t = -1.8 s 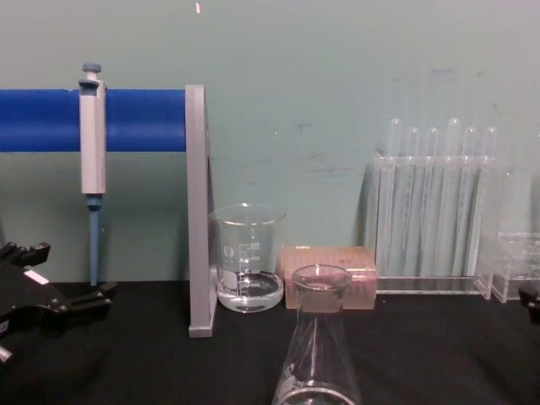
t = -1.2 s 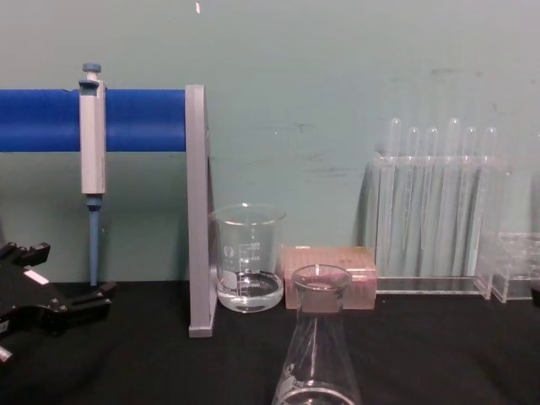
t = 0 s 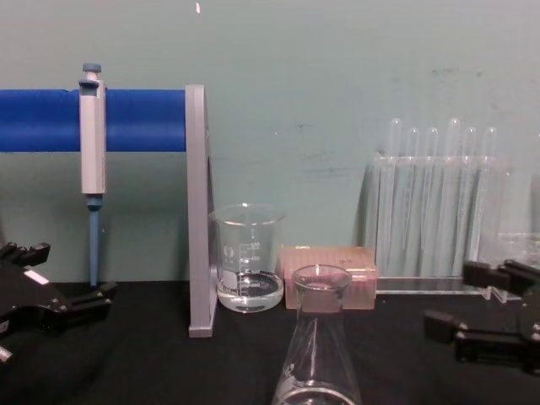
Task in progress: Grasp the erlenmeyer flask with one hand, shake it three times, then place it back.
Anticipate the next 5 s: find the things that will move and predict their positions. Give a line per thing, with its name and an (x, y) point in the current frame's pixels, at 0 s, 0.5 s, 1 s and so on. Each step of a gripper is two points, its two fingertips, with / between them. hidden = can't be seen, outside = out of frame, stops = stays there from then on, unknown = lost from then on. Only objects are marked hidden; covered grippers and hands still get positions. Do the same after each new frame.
robot's right gripper: (428, 320)/(467, 271) (381, 330)/(413, 279) (342, 333)/(370, 284) (313, 323)/(342, 278) (300, 319)/(328, 274) (291, 317)/(318, 273) (288, 319)/(316, 274) (288, 322)/(316, 276) (288, 322)/(316, 276) (288, 322)/(316, 276) (290, 315)/(311, 280)

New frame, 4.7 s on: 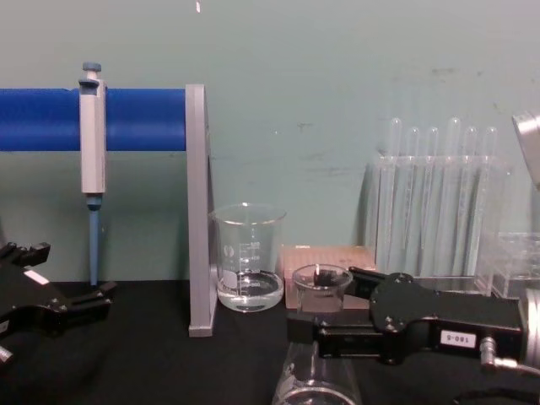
glass erlenmeyer flask: (318, 368) (318, 368) (318, 368) (318, 368) (338, 300) (359, 232) (386, 199) (385, 201) (310, 229) (254, 249) (320, 220)
robot's right gripper: (288, 321)/(315, 277) (293, 310)/(308, 285) (295, 307)/(308, 287) (294, 307)/(307, 287) (304, 236)/(318, 220) (341, 143)/(356, 132) (386, 119)/(403, 111) (392, 122)/(410, 115) (296, 139)/(310, 129) (226, 161)/(240, 149) (308, 131)/(324, 123)

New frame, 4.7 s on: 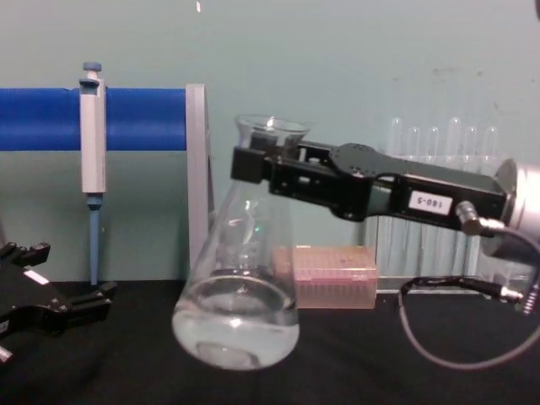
glass erlenmeyer flask: (246, 251) (372, 206) (473, 198) (424, 219) (291, 264) (325, 254) (401, 229) (476, 204) (390, 229) (331, 255) (321, 284)
robot's right gripper: (236, 155)/(250, 144) (376, 120)/(395, 113) (489, 120)/(510, 115) (415, 138)/(434, 132) (271, 173)/(288, 163) (252, 172)/(268, 162) (393, 133)/(409, 126) (472, 126)/(490, 120) (393, 139)/(410, 133) (312, 167)/(328, 159) (308, 194)/(324, 184)

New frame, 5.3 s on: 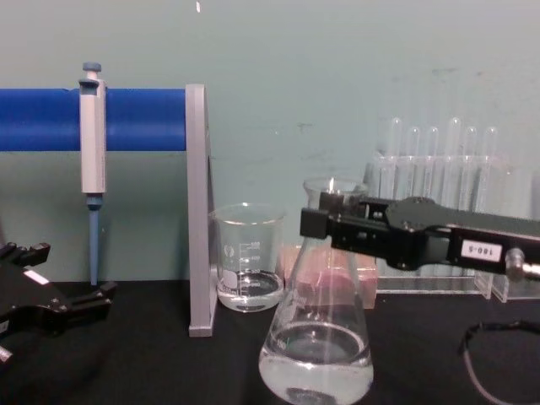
glass erlenmeyer flask: (321, 303) (323, 328) (325, 354) (327, 366) (327, 375) stops
robot's right gripper: (304, 216)/(320, 204) (304, 250)/(318, 236) (302, 280)/(316, 265) (302, 301)/(316, 285) (302, 309)/(316, 293) (303, 312)/(317, 295) (303, 313)/(317, 296) (299, 322)/(320, 297) (296, 327)/(326, 290) (296, 325)/(326, 288) (302, 335)/(330, 295)

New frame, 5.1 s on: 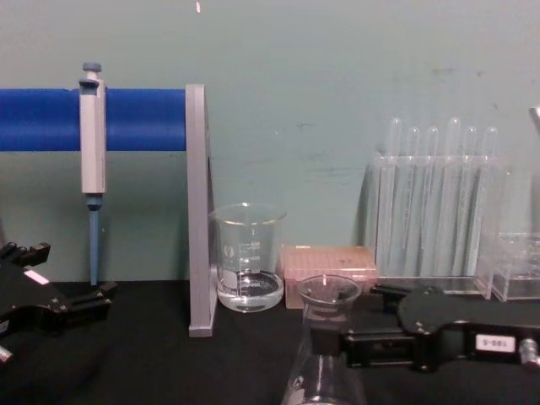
robot's right gripper: (310, 334)/(338, 295) (393, 321)/(419, 285) (438, 245)/(484, 225) (418, 284)/(470, 268) (418, 288)/(471, 272) stops

